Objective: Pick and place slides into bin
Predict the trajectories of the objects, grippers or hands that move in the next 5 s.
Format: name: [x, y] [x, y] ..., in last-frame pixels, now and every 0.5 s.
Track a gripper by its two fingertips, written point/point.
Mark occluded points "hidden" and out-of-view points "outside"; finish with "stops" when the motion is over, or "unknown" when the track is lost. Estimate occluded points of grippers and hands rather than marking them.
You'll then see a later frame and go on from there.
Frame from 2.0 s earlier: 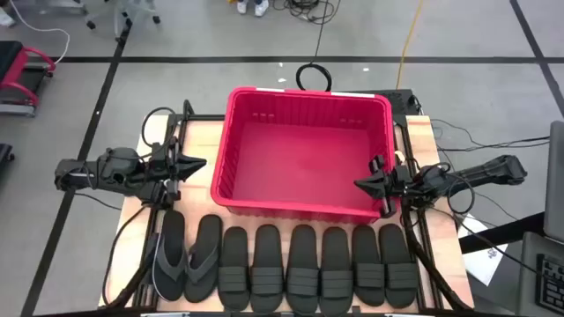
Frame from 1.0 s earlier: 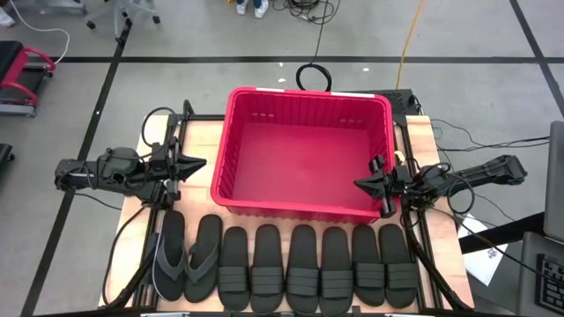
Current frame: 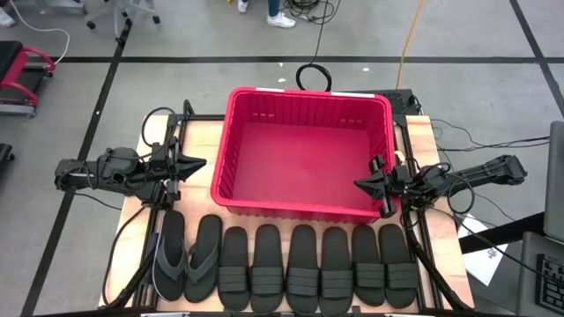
robot's left gripper: [207, 161]/[207, 163] [207, 161]/[207, 163] [205, 159]/[205, 160] [195, 149]/[195, 150] [199, 142]/[198, 144] [205, 142]/[205, 143] [209, 146]/[209, 147] stops
robot's right gripper: [354, 181]/[354, 181] [354, 181]/[354, 181] [357, 180]/[357, 180] [380, 162]/[380, 162] [384, 166]/[383, 163] [392, 213]/[386, 204] [408, 254]/[401, 244] [413, 270]/[407, 260] [403, 266]/[400, 256] [401, 273]/[398, 263] [409, 280]/[407, 275]

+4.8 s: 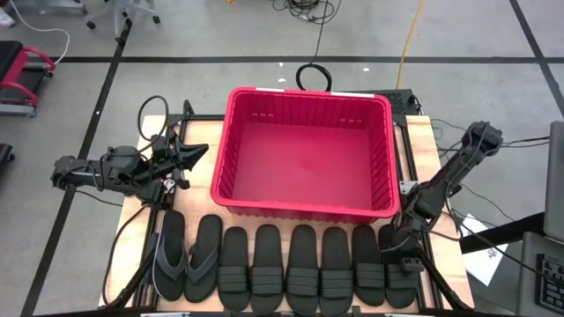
black slide sandal: [397, 266] [400, 269] [407, 279] [405, 288] [376, 249] [362, 147] [360, 127] [349, 141] [352, 159] [360, 165] [360, 165]
robot's right gripper: [406, 278]/[404, 270] [411, 285]/[411, 284] [417, 287]/[417, 287] [415, 296]/[415, 296] [405, 288]/[405, 288] [353, 155]/[353, 155] [359, 155]/[359, 155] [356, 156]/[356, 156] [360, 173]/[360, 173] [368, 176]/[368, 176] [367, 178]/[367, 176]

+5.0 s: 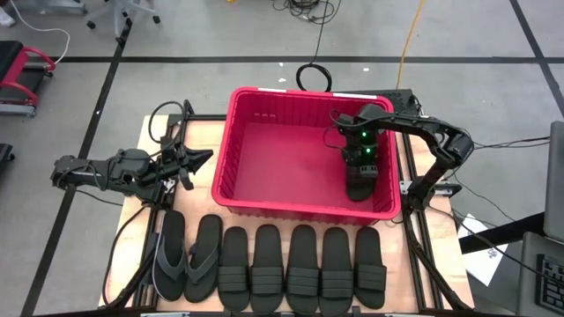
black slide sandal: [360, 165] [357, 177] stops
robot's left gripper: [214, 152]/[214, 153] [214, 152]/[214, 153] [214, 152]/[214, 153] [212, 149]/[213, 150] [212, 149]/[212, 150] [213, 151]/[213, 152] [204, 143]/[205, 144] [210, 141]/[210, 142] [207, 144]/[207, 145] [209, 148]/[209, 149] [210, 149]/[210, 150]
robot's right gripper: [367, 178]/[367, 176] [367, 179]/[367, 172] [354, 169]/[354, 162] [337, 167]/[337, 167] [361, 155]/[361, 155] [352, 185]/[352, 185] [392, 226]/[392, 226] [418, 248]/[418, 248] [395, 278]/[395, 278] [388, 273]/[388, 271] [385, 274]/[384, 264]

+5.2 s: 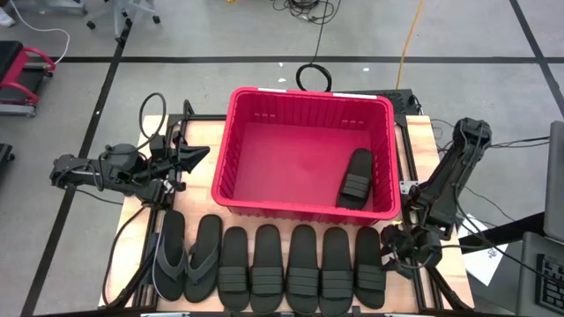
black slide sandal: [370, 268] [370, 269] [372, 274] [372, 281] [365, 227] [385, 155] [350, 138] [325, 142] [329, 161] [332, 168] [333, 172]
robot's left gripper: [210, 149]/[210, 150] [210, 149]/[210, 150] [211, 149]/[211, 151] [207, 147]/[206, 148] [205, 143]/[204, 144] [203, 137]/[203, 138] [206, 137]/[207, 138] [212, 143]/[213, 145] stops
robot's right gripper: [380, 271]/[379, 258] [377, 279]/[375, 270] [378, 284]/[378, 283] [384, 297]/[384, 297] [375, 255]/[375, 255] [390, 161]/[390, 161] [347, 156]/[347, 156] [323, 148]/[323, 148] [325, 168]/[325, 168] [332, 175]/[332, 175] [326, 175]/[327, 175]

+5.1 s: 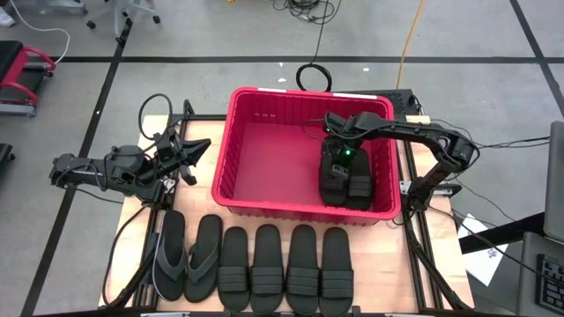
robot's left gripper: [211, 141]/[212, 142] [211, 141]/[212, 142] [211, 141]/[212, 142] [212, 142]/[212, 143] [209, 140]/[210, 141] [212, 165]/[212, 165] [211, 166]/[211, 167] [198, 127]/[198, 128] [197, 128]/[197, 129] [187, 135]/[187, 135] [195, 145]/[195, 145]
robot's right gripper: [330, 176]/[330, 176] [335, 184]/[335, 183] [335, 183]/[336, 178] [334, 165]/[335, 157] [346, 149]/[345, 149] [343, 165]/[343, 165] [364, 201]/[364, 201] [398, 241]/[398, 241] [386, 254]/[386, 254] [361, 284]/[361, 284] [342, 286]/[342, 285]

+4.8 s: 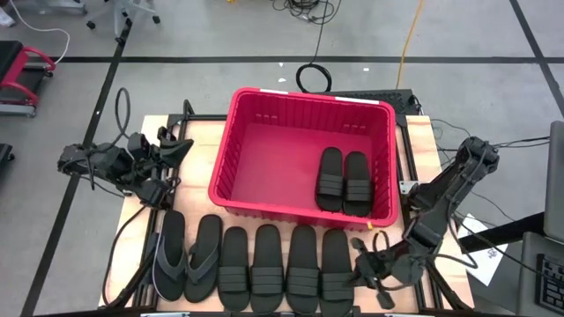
large black slide sandal: [337, 274] [337, 274] [337, 274] [337, 274] [337, 274] [337, 274] [342, 284] [347, 293] [345, 289] [347, 221] [360, 152]
robot's left gripper: [193, 143]/[193, 143] [196, 145]/[195, 146] [198, 149]/[197, 150] [198, 149]/[198, 150] [200, 151]/[200, 152] [201, 151]/[201, 153] [201, 151]/[201, 152] [201, 151]/[201, 153] [202, 152]/[202, 153] [202, 151]/[202, 153] [201, 145]/[201, 146]
robot's right gripper: [345, 286]/[345, 286] [348, 283]/[346, 275] [350, 287]/[346, 271] [342, 278]/[340, 265] [343, 280]/[339, 267] [344, 283]/[340, 273] [345, 285]/[345, 284] [354, 302]/[354, 302] [359, 304]/[359, 304] [360, 219]/[360, 219] [361, 154]/[361, 154]

